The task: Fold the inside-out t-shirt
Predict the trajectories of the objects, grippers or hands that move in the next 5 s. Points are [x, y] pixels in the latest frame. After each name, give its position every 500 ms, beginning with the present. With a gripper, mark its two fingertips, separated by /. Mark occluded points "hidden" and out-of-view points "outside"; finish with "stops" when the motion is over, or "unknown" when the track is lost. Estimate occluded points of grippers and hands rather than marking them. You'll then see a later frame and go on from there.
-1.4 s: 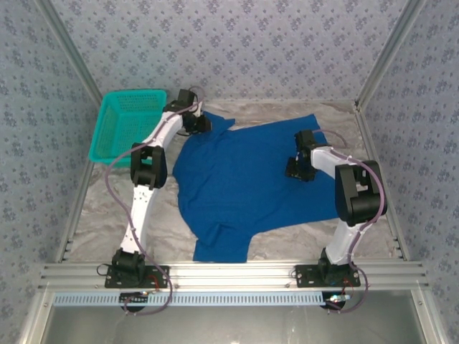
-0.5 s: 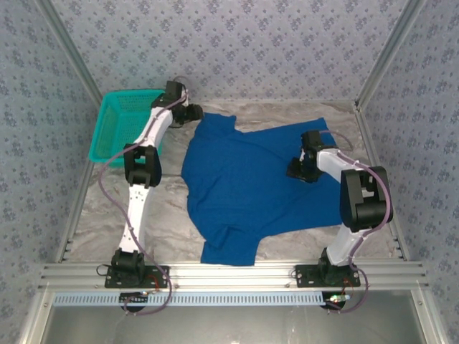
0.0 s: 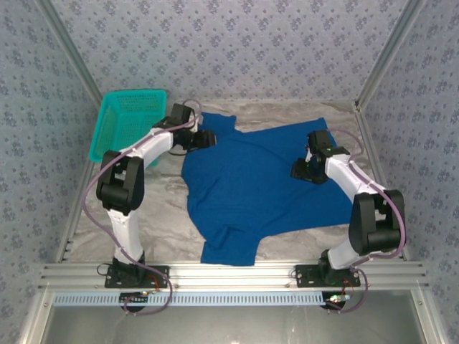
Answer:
blue t-shirt: [259, 182] [256, 178] [253, 174] [250, 171] stops
robot's left gripper: [202, 146]/[213, 143] [198, 151]/[208, 148] [194, 131]/[204, 128] [194, 125]/[206, 122] [203, 171]/[215, 167] [195, 188]/[206, 183] [201, 184]/[213, 181] [212, 221]/[223, 226] [200, 249]/[212, 256] [205, 252]/[216, 260] [207, 253]/[211, 257]
robot's right gripper: [295, 175]/[307, 178] [296, 188]/[307, 192] [281, 177]/[291, 180] [293, 169]/[306, 173] [309, 192]/[322, 199] [312, 200]/[323, 208] [310, 190]/[322, 197] [312, 196]/[325, 203] [309, 192]/[321, 199] stops

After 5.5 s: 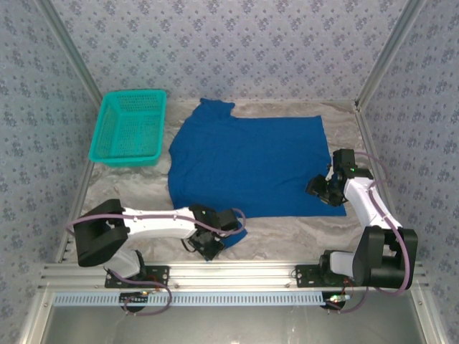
blue t-shirt: [248, 171] [248, 171] [248, 171] [248, 171] [248, 170] [248, 170] [249, 170] [250, 168] [251, 160] [252, 153] [251, 152]
robot's left gripper: [209, 253]/[209, 253] [205, 248]/[214, 255] [203, 252]/[211, 260] [207, 255]/[207, 256] [205, 240]/[205, 240] [210, 234]/[210, 234] [211, 234]/[211, 234] [207, 223]/[207, 223] [198, 175]/[198, 175] [199, 153]/[199, 153] [199, 142]/[199, 142]
robot's right gripper: [309, 192]/[322, 199] [309, 192]/[322, 199] [309, 192]/[321, 199] [309, 192]/[322, 199] [329, 196]/[341, 205] [339, 206]/[348, 216] [342, 215]/[345, 217] [343, 211]/[344, 212] [344, 182]/[345, 183] [336, 167]/[338, 169] [332, 161]/[335, 163]

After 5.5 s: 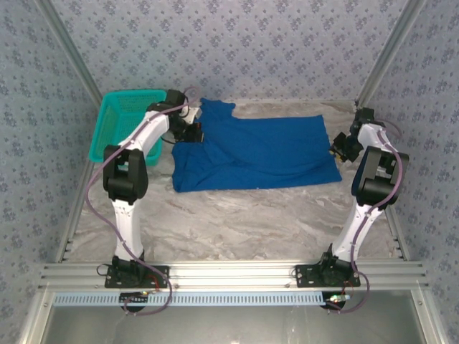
robot's left gripper: [200, 140]/[200, 140] [195, 135]/[195, 135] [196, 135]/[196, 135] [196, 135]/[196, 135] [193, 131]/[195, 130] [188, 136]/[197, 135] [178, 170]/[191, 168] [181, 179]/[185, 178] [180, 191]/[180, 191] [175, 179]/[187, 176] [184, 180]/[192, 177]
robot's right gripper: [332, 153]/[337, 157] [320, 147]/[330, 153] [306, 159]/[314, 164] [312, 156]/[314, 157] [316, 159]/[319, 161] [297, 145]/[305, 147] [308, 174]/[317, 178] [318, 180]/[326, 184] [325, 184]/[333, 188] [302, 162]/[312, 164] [215, 170]/[223, 165]

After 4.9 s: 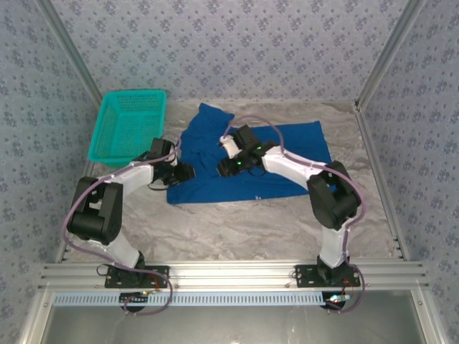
blue t-shirt: [249, 160] [249, 160] [249, 160] [249, 160] [251, 161] [253, 163] [255, 165] [252, 179] stops
robot's left gripper: [185, 179]/[192, 175] [185, 182]/[191, 179] [184, 183]/[191, 180] [184, 183]/[191, 180] [184, 182]/[192, 178] [193, 179]/[203, 176] [188, 193]/[198, 190] [181, 208]/[192, 205] [186, 137]/[198, 132] [198, 120]/[209, 116] [204, 121]/[213, 117]
robot's right gripper: [222, 170]/[230, 165] [211, 174]/[217, 168] [212, 176]/[215, 173] [215, 165]/[216, 164] [240, 150]/[249, 147] [304, 175]/[316, 178] [317, 189]/[326, 194] [315, 202]/[325, 209] [328, 137]/[339, 143] [323, 139]/[332, 145] [321, 141]/[330, 146]

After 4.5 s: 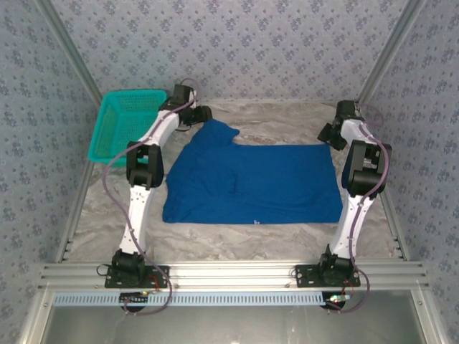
blue t-shirt: [251, 181] [251, 181] [251, 181] [251, 181] [250, 178] [251, 178] [251, 185] [252, 191] [254, 193] stops
robot's left gripper: [198, 120]/[209, 116] [205, 121]/[214, 117] [213, 120]/[216, 119] [214, 117]/[214, 117] [212, 104]/[212, 104] [212, 119]/[212, 119] [199, 149]/[199, 149] [191, 160]/[191, 160] [188, 163]/[188, 163] [185, 182]/[185, 182] [186, 193]/[186, 193]
robot's right gripper: [323, 139]/[332, 145] [321, 141]/[330, 146] [325, 143]/[329, 145] [323, 143]/[324, 143] [325, 134]/[325, 135] [326, 142]/[326, 143] [328, 167]/[329, 167] [340, 172]/[340, 172] [342, 176]/[343, 176] [342, 193]/[343, 193] [326, 168]/[339, 173]

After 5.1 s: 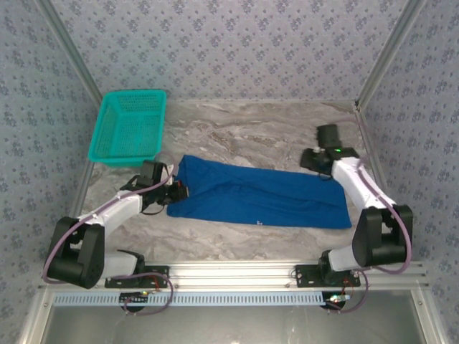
robot's left gripper: [187, 193]/[187, 193] [186, 200]/[189, 199] [178, 193]/[189, 190] [172, 185]/[183, 181] [171, 186]/[182, 181] [168, 186]/[179, 181] [172, 189]/[184, 185] [182, 200]/[192, 197] [190, 200]/[192, 199] [190, 205]/[190, 205] [179, 218]/[187, 218]
robot's right gripper: [305, 162]/[318, 165] [238, 174]/[245, 173] [234, 186]/[243, 184] [212, 177]/[219, 174] [211, 176]/[213, 175] [210, 194]/[211, 193] [221, 216]/[227, 211] [213, 205]/[218, 202] [215, 204]/[220, 202] [227, 208]/[229, 207] [225, 201]/[230, 200]

